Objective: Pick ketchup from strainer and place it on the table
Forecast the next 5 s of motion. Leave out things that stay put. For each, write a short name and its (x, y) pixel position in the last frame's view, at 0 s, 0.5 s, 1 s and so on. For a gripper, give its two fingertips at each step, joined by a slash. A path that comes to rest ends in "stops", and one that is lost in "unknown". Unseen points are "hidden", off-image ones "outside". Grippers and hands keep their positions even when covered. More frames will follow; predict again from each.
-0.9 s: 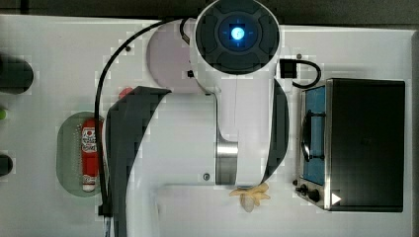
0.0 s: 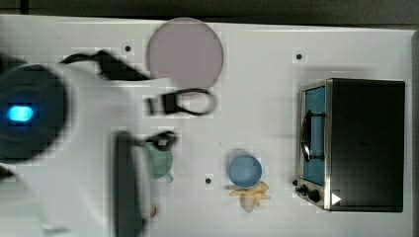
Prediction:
red ketchup bottle: hidden hidden hidden (92, 153) (92, 153) (93, 153) (74, 144) (56, 128) (123, 96) (192, 81) hidden
robot gripper: (105, 136)/(172, 139) (92, 144)/(147, 146) (78, 151)/(122, 154) (69, 157)/(102, 159) (78, 155)/(108, 157) (82, 155)/(105, 157) (62, 149)/(85, 153) (43, 135)/(69, 140) (109, 99)/(133, 106) (177, 83)/(202, 91) (209, 98)/(232, 106)

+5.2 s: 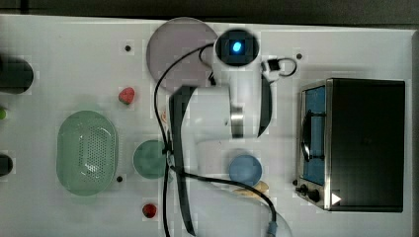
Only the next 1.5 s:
robot gripper: (209, 107)/(232, 115) (201, 124)/(222, 131) (196, 134)/(217, 142) (196, 124)/(226, 135)

